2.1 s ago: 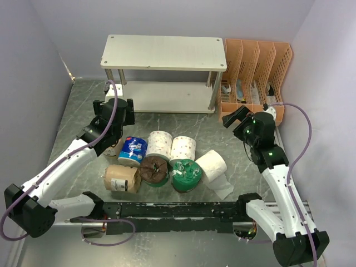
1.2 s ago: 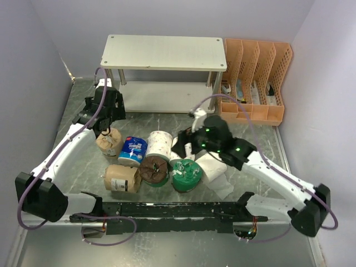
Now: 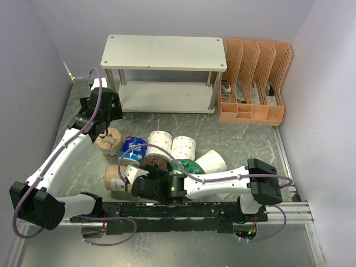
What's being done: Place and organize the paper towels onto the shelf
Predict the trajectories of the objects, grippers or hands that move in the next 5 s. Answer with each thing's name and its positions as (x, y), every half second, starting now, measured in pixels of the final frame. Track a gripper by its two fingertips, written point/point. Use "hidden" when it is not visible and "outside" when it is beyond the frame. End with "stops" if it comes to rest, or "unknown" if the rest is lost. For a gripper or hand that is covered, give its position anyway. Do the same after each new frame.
green wrapped roll with brown top: (155, 171) (165, 147) (175, 123) (188, 109) (188, 104) (188, 106) (185, 126) stops
robot's right gripper: (151, 185)/(156, 172) (155, 176)/(155, 175) (159, 136)/(159, 135) (196, 97)/(197, 97) (187, 88)/(188, 88) (188, 93)/(189, 92) (186, 118)/(186, 117) (178, 124)/(184, 121) (171, 124)/(174, 123) (163, 136)/(178, 124) (159, 136)/(175, 122)

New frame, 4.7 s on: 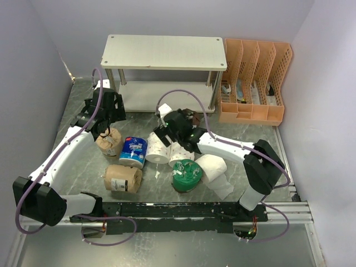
green wrapped roll with brown top: (186, 125) (186, 125) (186, 125) (186, 125) (186, 125) (186, 125) (194, 113) (202, 97) (201, 90) (200, 87) (200, 87)
robot's right gripper: (164, 137)/(180, 124) (163, 128)/(180, 114) (177, 124)/(192, 111) (170, 126)/(185, 112) (172, 132)/(183, 121) (177, 130)/(178, 128) (186, 115)/(188, 113) (195, 95)/(198, 93) (192, 92)/(195, 91) (185, 87)/(204, 80) (177, 116)/(196, 107)

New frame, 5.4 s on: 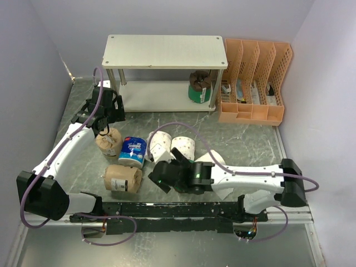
green wrapped roll: (186, 176) (186, 175) (186, 173) (186, 155) (192, 112) (188, 91) (177, 87) stops
robot's left gripper: (102, 117)/(121, 115) (102, 117)/(121, 115) (102, 117)/(121, 115) (102, 117)/(121, 115) (102, 117)/(121, 115) (102, 117)/(121, 115) (103, 117)/(121, 115) (100, 117)/(120, 115) (100, 119)/(120, 117) (114, 137)/(133, 142) (107, 141)/(125, 146)
robot's right gripper: (163, 179)/(178, 163) (179, 183)/(193, 172) (182, 177)/(183, 176) (170, 167)/(171, 166) (189, 112)/(190, 111) (176, 89)/(177, 88) (171, 86)/(175, 83) (171, 90)/(185, 84) (174, 124)/(190, 117) (180, 126)/(196, 120) (185, 127)/(201, 121)

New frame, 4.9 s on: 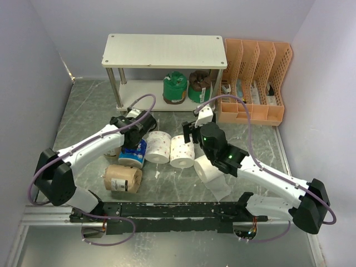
tan paper-wrapped roll: (110, 143) (110, 143) (110, 143) (111, 144) (112, 145) (112, 145) (112, 146) (112, 146) (113, 142) (115, 130) (128, 121)
robot's left gripper: (107, 139)/(126, 144) (104, 142)/(122, 146) (107, 143)/(120, 146) (108, 142)/(120, 146) (116, 143)/(125, 147) (120, 142)/(124, 144) (115, 138)/(125, 142) (113, 139)/(123, 144) (120, 143)/(120, 143) (124, 138)/(125, 138) (139, 120)/(139, 121)

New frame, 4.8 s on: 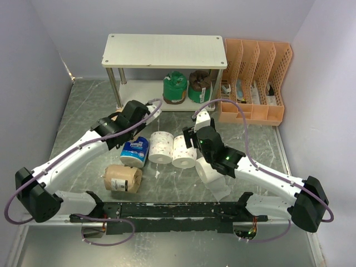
tan paper-wrapped roll: (120, 126) (139, 115) (139, 101) (134, 94) (130, 88) stops
robot's left gripper: (131, 125)/(131, 125) (148, 107)/(149, 108) (146, 97)/(146, 97) (139, 88)/(139, 88) (140, 85)/(140, 86) (133, 73)/(142, 87) (132, 98)/(148, 112) (131, 157)/(150, 164) (119, 181)/(139, 188) (119, 175)/(138, 183) (121, 171)/(139, 180)

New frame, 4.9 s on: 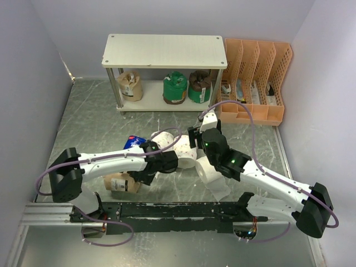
tan paper-wrapped roll: (122, 179) (122, 179) (123, 178) (133, 176) (149, 165) (139, 129) (146, 102) (152, 94) (152, 90) stops
robot's left gripper: (120, 171)/(138, 180) (123, 172)/(137, 179) (126, 173)/(135, 178) (133, 175)/(133, 175) (152, 161)/(152, 161) (133, 130)/(133, 130) (145, 106)/(145, 106) (150, 92)/(150, 92) (144, 90)/(153, 79) (144, 91)/(155, 78) (122, 100)/(142, 94)
robot's right gripper: (192, 132)/(208, 128) (192, 133)/(208, 129) (193, 134)/(209, 130) (194, 134)/(209, 131) (195, 134)/(211, 131) (200, 126)/(217, 124) (203, 123)/(221, 121) (208, 123)/(226, 121) (206, 125)/(224, 121) (203, 126)/(223, 122) (182, 139)/(201, 128)

